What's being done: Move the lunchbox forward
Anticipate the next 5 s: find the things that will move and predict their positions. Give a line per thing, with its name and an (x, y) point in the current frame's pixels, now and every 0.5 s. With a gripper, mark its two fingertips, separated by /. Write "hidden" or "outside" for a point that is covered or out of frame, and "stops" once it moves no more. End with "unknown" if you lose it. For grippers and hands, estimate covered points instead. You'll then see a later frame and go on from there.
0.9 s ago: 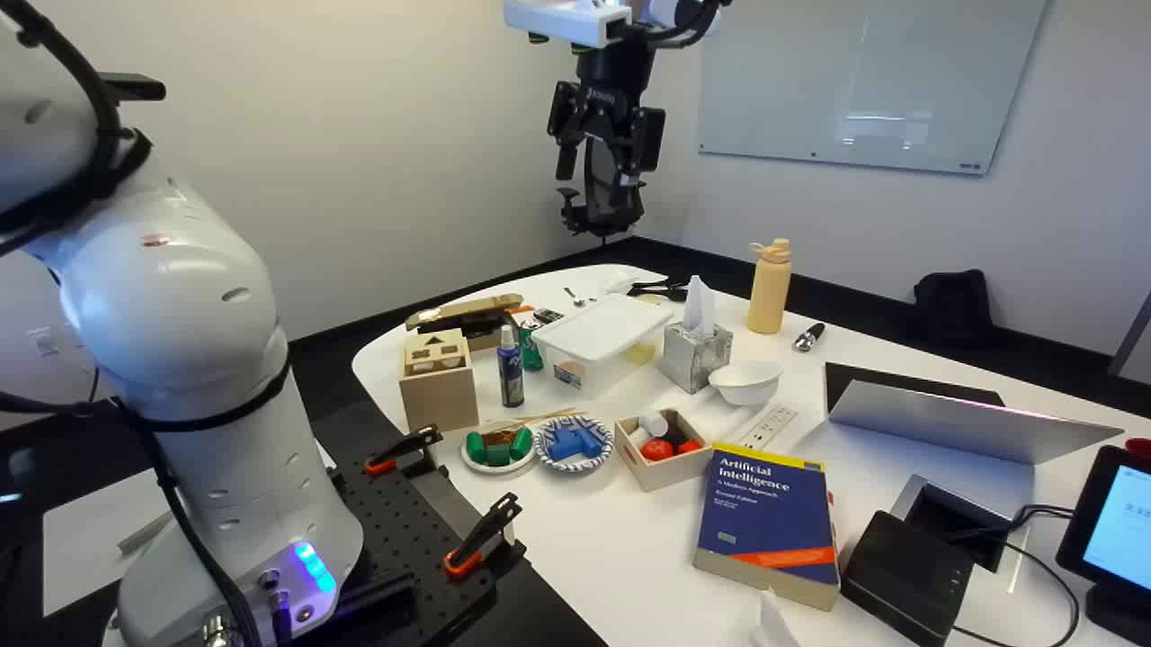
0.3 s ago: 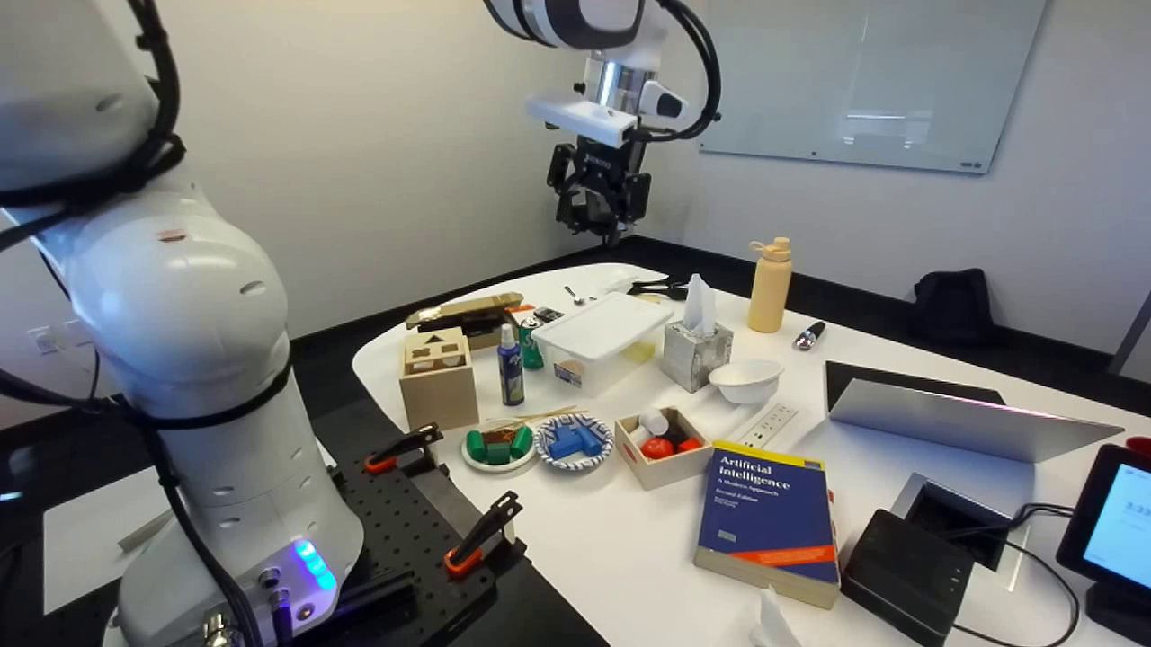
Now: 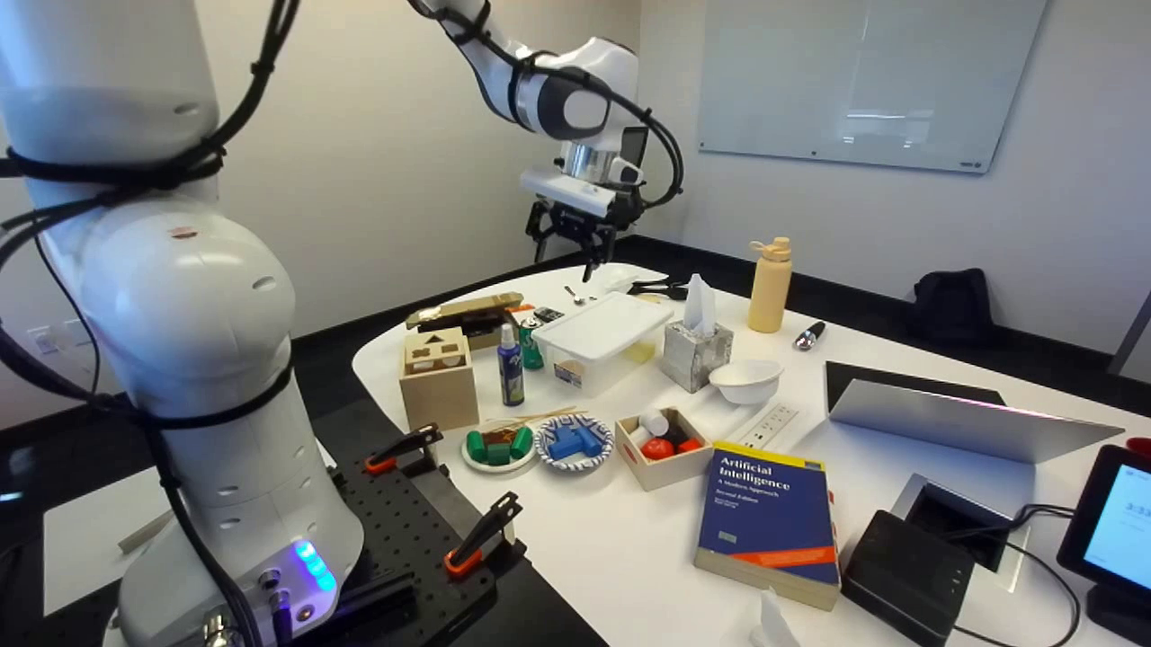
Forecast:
clear lunchbox with white lid: (602, 343) (602, 343) (602, 343) (600, 349) (597, 356) (597, 363) stops
gripper: (586, 280)/(542, 263) (582, 312)/(545, 303) (604, 337)/(569, 329) (609, 347)/(575, 337) (607, 363)/(573, 350) (611, 378)/(576, 363) (616, 388)/(581, 372) (616, 388)/(581, 372) (614, 386)/(580, 370) (618, 380)/(582, 364) (642, 322)/(604, 311)

